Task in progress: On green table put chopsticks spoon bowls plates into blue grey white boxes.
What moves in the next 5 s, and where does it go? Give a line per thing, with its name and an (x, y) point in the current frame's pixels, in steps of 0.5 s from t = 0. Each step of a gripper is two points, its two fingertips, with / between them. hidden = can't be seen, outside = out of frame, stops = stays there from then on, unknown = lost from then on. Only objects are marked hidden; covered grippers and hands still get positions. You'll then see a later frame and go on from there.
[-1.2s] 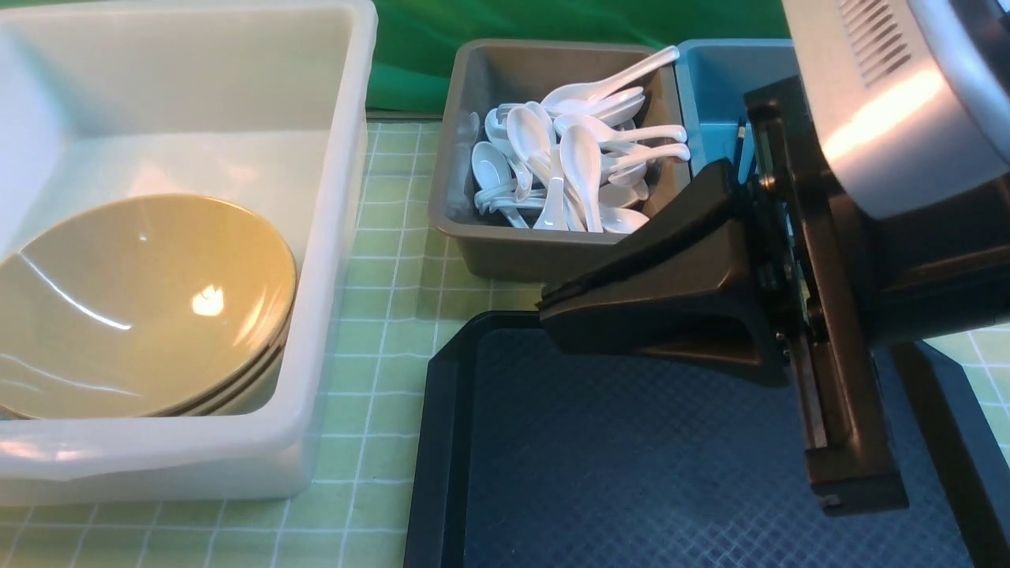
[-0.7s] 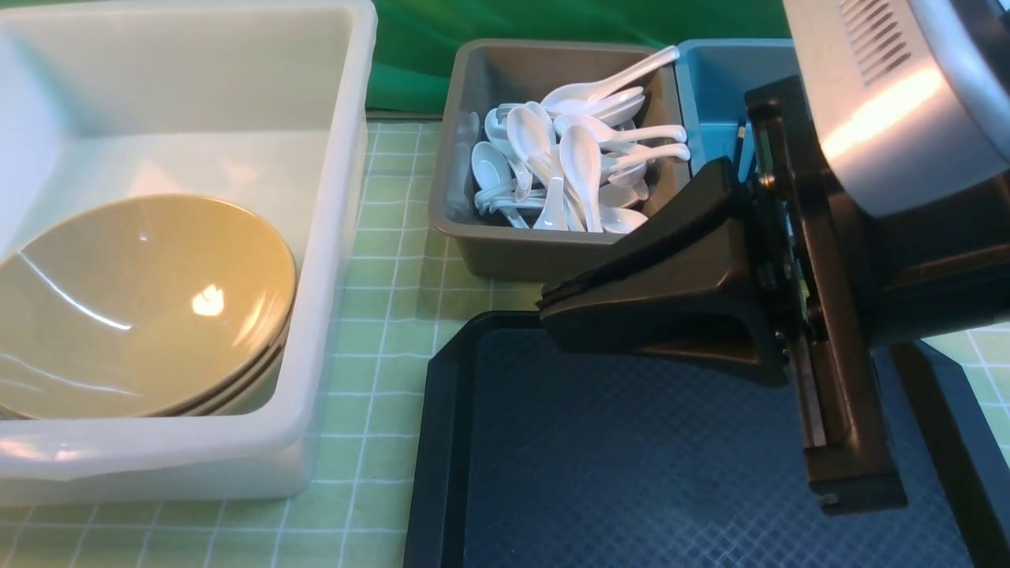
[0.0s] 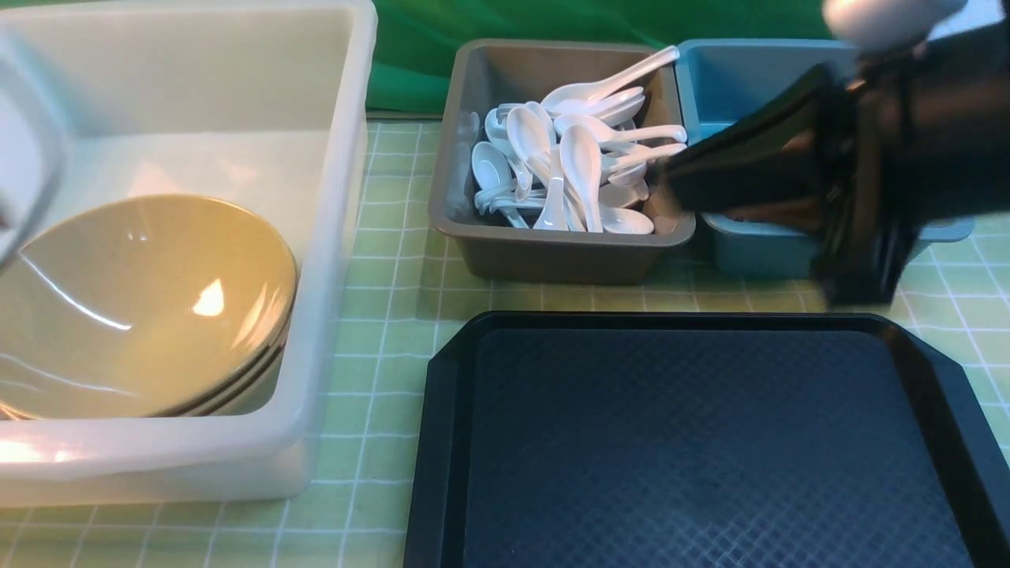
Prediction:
robot's left gripper: outside/(3, 216) (236, 175)/(279, 175) (203, 309)/(203, 309) (205, 550)/(205, 550) (169, 552)/(169, 552) (38, 398)/(38, 398) (32, 457)/(32, 457) (87, 515)/(87, 515) (92, 516)/(92, 516) (92, 516)/(92, 516) (77, 514)/(77, 514)
robot's right gripper: (674, 178)/(677, 173) (961, 159)/(967, 157) outside outside outside outside stops

